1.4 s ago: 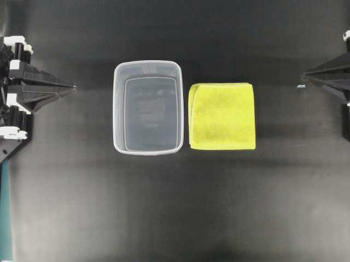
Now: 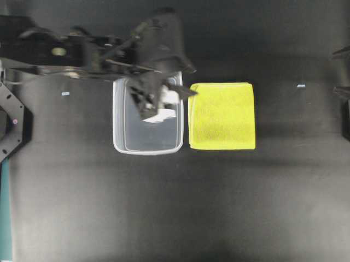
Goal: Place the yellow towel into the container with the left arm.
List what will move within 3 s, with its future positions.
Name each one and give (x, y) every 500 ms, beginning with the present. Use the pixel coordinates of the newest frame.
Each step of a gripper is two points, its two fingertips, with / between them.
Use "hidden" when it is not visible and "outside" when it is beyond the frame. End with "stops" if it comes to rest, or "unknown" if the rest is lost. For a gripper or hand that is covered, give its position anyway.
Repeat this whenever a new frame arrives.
yellow towel: (223, 116) (223, 116) (223, 116) (220, 117) (190, 105) (167, 99) (154, 103)
robot's left gripper: (197, 64)/(201, 95) (224, 79)/(224, 117) (228, 99)/(226, 132) (220, 114)/(220, 119) (218, 83)/(218, 90) (156, 87)/(155, 93) (150, 93)/(149, 99)
robot's right gripper: (343, 90)/(339, 48) (345, 90)/(341, 47) (348, 89)/(343, 47) outside/(349, 45) outside stops

